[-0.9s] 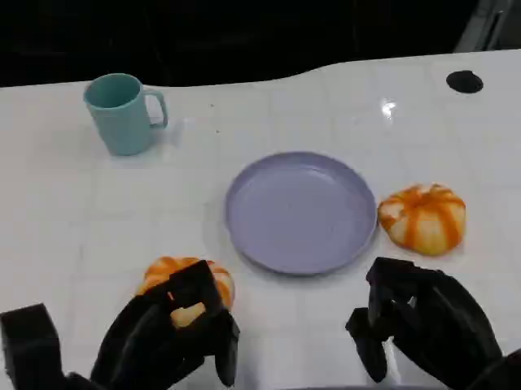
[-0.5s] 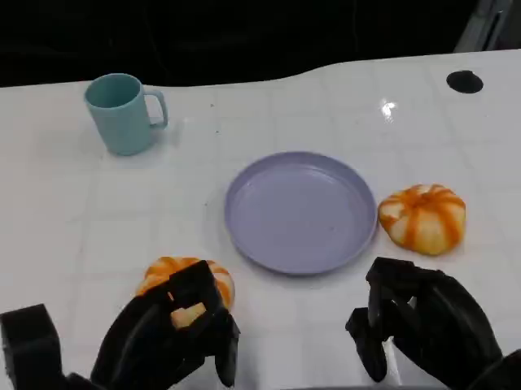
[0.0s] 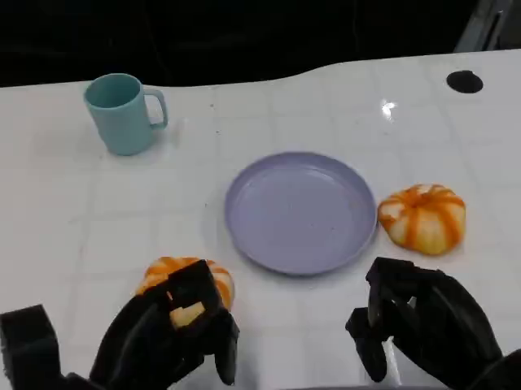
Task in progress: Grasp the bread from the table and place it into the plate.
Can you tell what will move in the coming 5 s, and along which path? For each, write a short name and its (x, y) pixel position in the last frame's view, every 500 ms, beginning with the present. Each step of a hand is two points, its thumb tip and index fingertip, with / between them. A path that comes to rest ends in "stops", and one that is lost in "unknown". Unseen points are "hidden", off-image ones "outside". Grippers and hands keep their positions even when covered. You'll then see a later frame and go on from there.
orange-striped bread roll: (185, 298) (185, 298) (185, 298) (185, 298) (185, 298) (189, 292) (180, 252) (179, 212) (229, 175) (275, 189) (295, 188)
left black robot hand: (227, 380)/(224, 324) (225, 314)/(236, 262) (200, 329)/(218, 221) (175, 349)/(212, 246) (168, 336)/(204, 270) (186, 323)/(200, 268) (176, 291)/(189, 235) (169, 259)/(185, 205) (213, 221)/(235, 171) (258, 229)/(281, 183) (262, 233)/(294, 179)
right black robot hand: (379, 378)/(375, 325) (378, 377)/(374, 324) (376, 377)/(372, 323) (375, 377)/(371, 323) (376, 381)/(371, 327) (377, 382)/(372, 327) (378, 382)/(373, 328) (379, 383)/(374, 329) (382, 386)/(376, 331) (382, 388)/(376, 335) (381, 388)/(376, 337)

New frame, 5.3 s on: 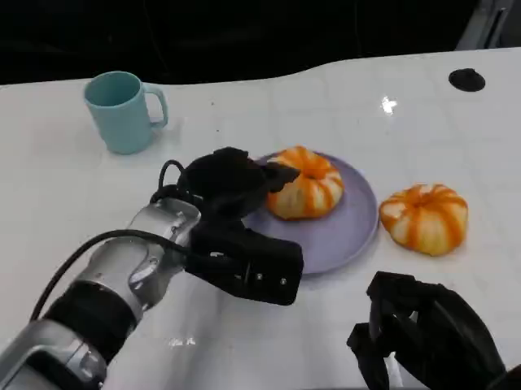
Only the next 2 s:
left black robot hand: (258, 233)/(298, 172) (275, 243)/(292, 180) (254, 254)/(254, 238) (237, 332)/(232, 296) (228, 388)/(222, 331)

